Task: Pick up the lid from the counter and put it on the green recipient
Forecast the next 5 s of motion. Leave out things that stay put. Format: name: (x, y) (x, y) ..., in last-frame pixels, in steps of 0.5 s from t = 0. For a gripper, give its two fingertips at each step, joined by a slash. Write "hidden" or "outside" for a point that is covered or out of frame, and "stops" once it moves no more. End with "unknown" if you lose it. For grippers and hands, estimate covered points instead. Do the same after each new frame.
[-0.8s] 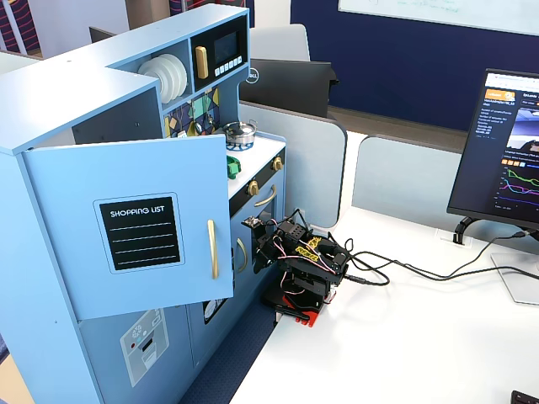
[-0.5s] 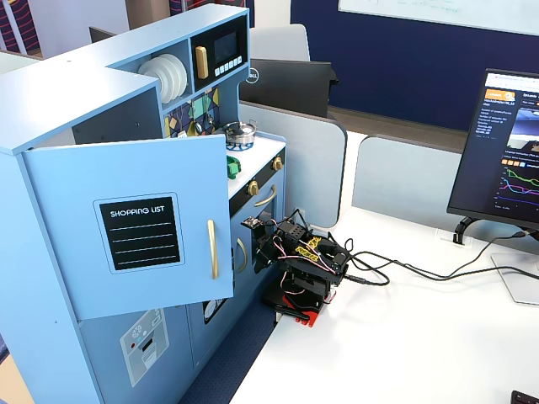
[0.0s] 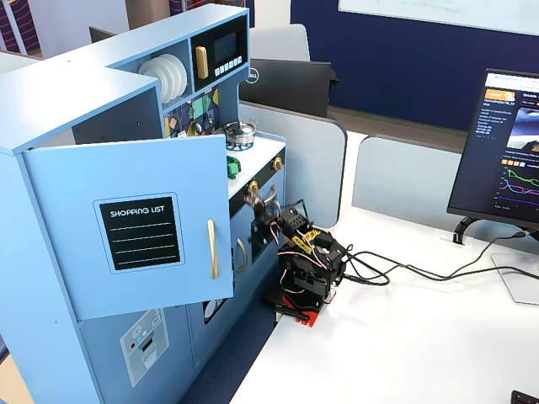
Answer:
green pot: (218, 166) (218, 166) (218, 166) (218, 166) (218, 166) (218, 166) (215, 161) (206, 148) (190, 138) hidden hidden
black robot gripper: (248, 241)/(251, 242) (235, 203)/(238, 204) (225, 178)/(228, 178) (219, 173)/(225, 170) (215, 171)/(227, 165) (214, 170)/(224, 165) (214, 164)/(220, 162) (209, 152)/(215, 149) (200, 142)/(205, 140) (195, 155)/(200, 153) (192, 167)/(197, 165)

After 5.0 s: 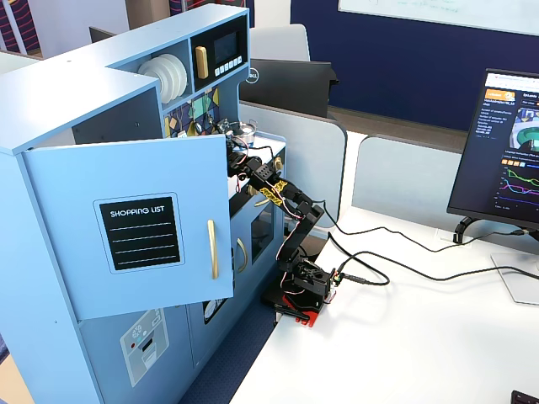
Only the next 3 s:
black robot gripper: (192, 167)/(197, 165) (193, 179)/(198, 176) (191, 183)/(201, 177) (195, 172)/(205, 165) (216, 173)/(224, 168) (240, 215)/(246, 212) (253, 263)/(256, 263)

